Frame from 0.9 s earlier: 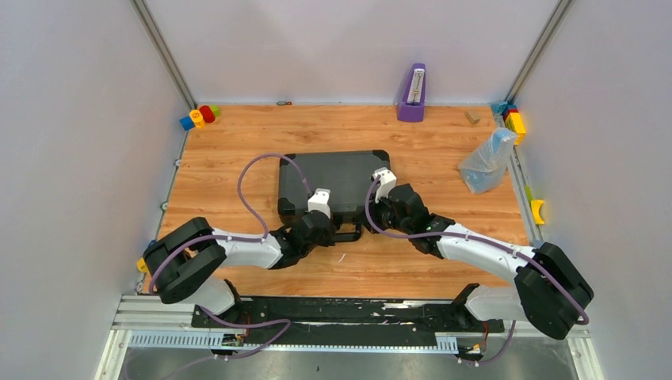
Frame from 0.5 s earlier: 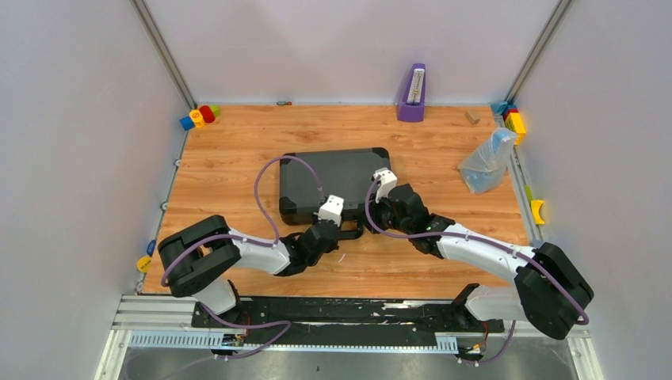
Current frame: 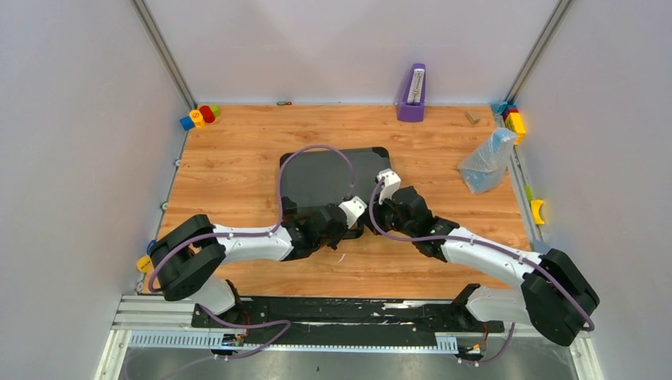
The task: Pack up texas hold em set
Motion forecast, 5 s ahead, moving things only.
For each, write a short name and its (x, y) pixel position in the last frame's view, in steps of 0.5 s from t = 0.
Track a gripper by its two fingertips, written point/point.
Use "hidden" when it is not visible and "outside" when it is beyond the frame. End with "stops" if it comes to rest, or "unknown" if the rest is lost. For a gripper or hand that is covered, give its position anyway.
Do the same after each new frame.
robot's left gripper: (340, 230)/(340, 230) (341, 228)/(341, 228) (339, 228)/(339, 228) (338, 226)/(338, 226) (346, 227)/(346, 227) (342, 226)/(342, 226) (316, 192)/(334, 216) (234, 172)/(266, 173) (213, 192)/(242, 188) (225, 180)/(253, 180) (226, 180)/(254, 180)
robot's right gripper: (361, 218)/(361, 217) (378, 210)/(379, 210) (384, 207)/(384, 206) (384, 207)/(385, 207) (387, 207)/(388, 206) (390, 204)/(391, 204) (401, 192)/(432, 196) (434, 182)/(465, 190) (450, 182)/(477, 191) stops

